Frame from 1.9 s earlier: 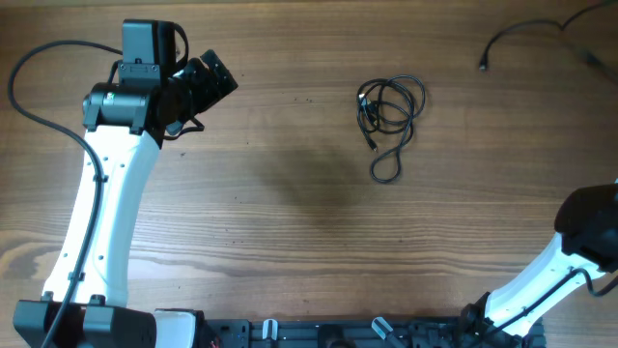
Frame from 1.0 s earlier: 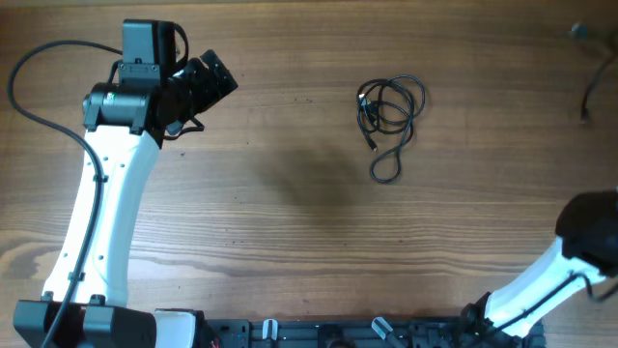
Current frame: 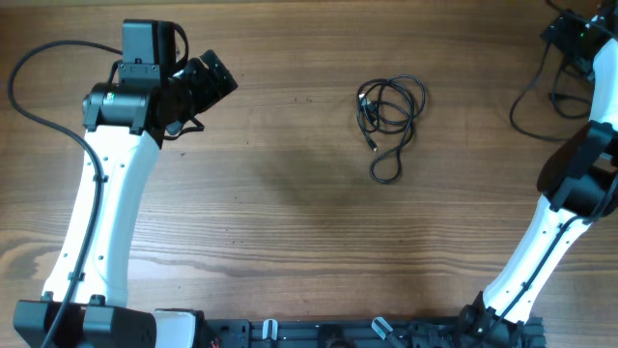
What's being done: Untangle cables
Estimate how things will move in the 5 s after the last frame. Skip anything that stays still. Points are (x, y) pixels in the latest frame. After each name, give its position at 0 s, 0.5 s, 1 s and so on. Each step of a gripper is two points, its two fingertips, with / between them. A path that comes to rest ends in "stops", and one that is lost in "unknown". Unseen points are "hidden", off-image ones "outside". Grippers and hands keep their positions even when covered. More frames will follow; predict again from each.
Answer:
black cable with silver USB plug: (390, 128) (390, 128) (390, 128) (390, 128) (390, 128) (365, 102) (329, 78) (291, 80) (257, 91) (223, 102) (212, 101)
short black cable: (388, 106) (388, 106) (388, 106) (388, 106) (388, 106) (364, 78) (318, 50) (259, 49) (229, 54) (199, 59) (189, 57)
robot's left gripper: (190, 105)/(229, 76) (190, 105)/(229, 76) (222, 95)/(262, 81) (343, 91)/(376, 92) (360, 110)/(375, 110) (361, 79)/(361, 79) (302, 33)/(302, 33) (238, 8)/(238, 8) outside outside outside
robot's right gripper: (549, 31)/(582, 59) outside (457, 21)/(490, 36) (456, 25)/(490, 42) (456, 27)/(493, 45) (456, 27)/(493, 45) (430, 30)/(468, 41) (361, 57)/(397, 55) (294, 83)/(319, 63) (249, 98)/(260, 75) (224, 104)/(227, 93)

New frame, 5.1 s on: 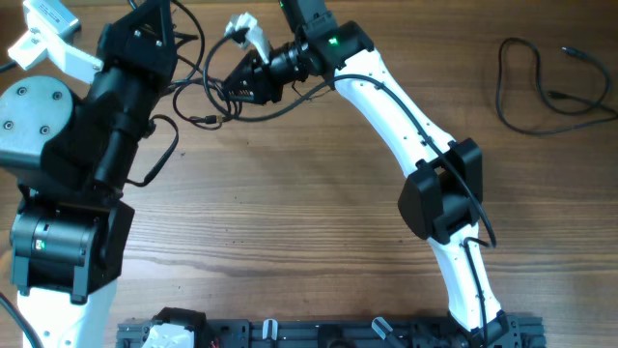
black cable with silver USB plug: (210, 101) (259, 106) (330, 79) (368, 59) (452, 55) (546, 92) (577, 108) (587, 128) (597, 147) (601, 155) (601, 155)
short black cable: (188, 56) (205, 48) (275, 77) (284, 81) (292, 105) (282, 133) stops
robot's left gripper: outside (170, 35)/(170, 35) (213, 92)/(213, 92) (223, 126)/(224, 126) (220, 126)/(220, 126) (216, 127)/(219, 126) (204, 107)/(241, 94) (228, 91)/(266, 82) (228, 91)/(266, 82) (221, 86)/(272, 73) (162, 102)/(212, 79)
robot's right gripper: (221, 96)/(223, 88) (274, 83)/(275, 83) (337, 59)/(337, 58) (368, 30)/(368, 30) outside (564, 50)/(564, 50) outside outside outside outside (389, 50)/(435, 45)

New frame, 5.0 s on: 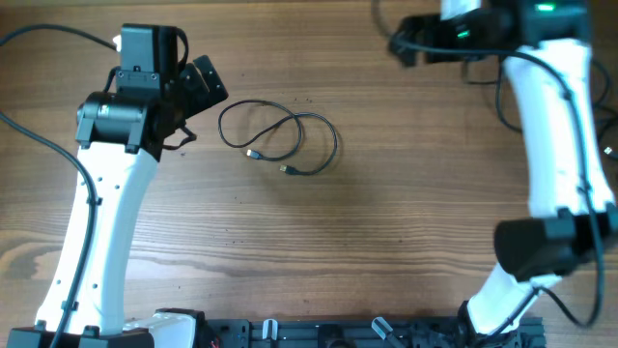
short black cable: (279, 136) (277, 136) (274, 136) (271, 136) (263, 135) (257, 134) (255, 133) (256, 131) (260, 127) (259, 127) (435, 32)
robot's left gripper: (162, 102)/(212, 79) (193, 125)/(236, 105) (211, 125)/(251, 107) (218, 125)/(256, 107) (218, 126)/(256, 106) (204, 126)/(237, 102) (194, 134)/(207, 123) (208, 133)/(208, 133) (228, 131)/(229, 131) (220, 141)/(239, 122) (218, 145)/(242, 120)
robot's right gripper: (389, 50)/(435, 45) (322, 114)/(353, 112) (312, 127)/(342, 127) (284, 137)/(316, 143) (288, 122)/(309, 131) (283, 125)/(304, 133) (280, 123)/(302, 130) (272, 123)/(298, 130) (280, 128)/(288, 130) (289, 131)/(289, 131) outside

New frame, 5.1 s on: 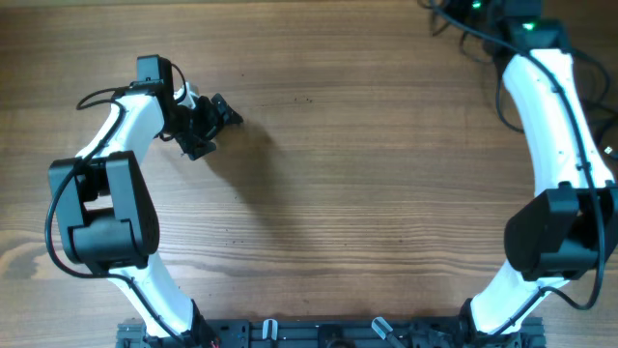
short black cable: (459, 19) (540, 31) (547, 53) (546, 58) stops
robot's left gripper: (218, 146)/(242, 121) (236, 145)/(263, 123) (252, 144)/(282, 125) (244, 114)/(278, 95) (226, 81)/(266, 69) stops
robot's right gripper: outside outside (578, 9)/(569, 55) outside/(575, 10) (436, 46)/(495, 30) (427, 97)/(483, 81) (417, 115)/(469, 94) (428, 173)/(484, 155) (421, 188)/(472, 171) stops

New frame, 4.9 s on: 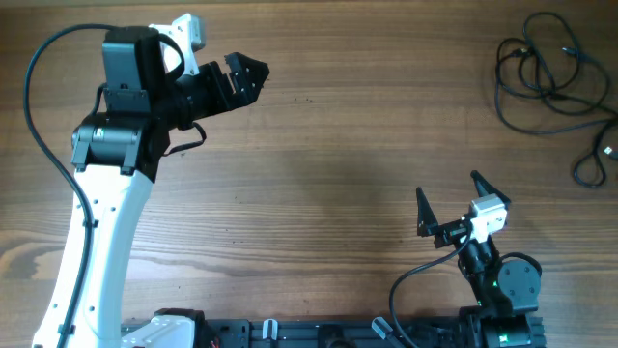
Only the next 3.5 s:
robot's left gripper: (225, 81)/(266, 69) (201, 86)/(248, 74) (150, 114)/(204, 109) (147, 165)/(203, 166) (157, 178)/(210, 179) (163, 184)/(214, 184) stops

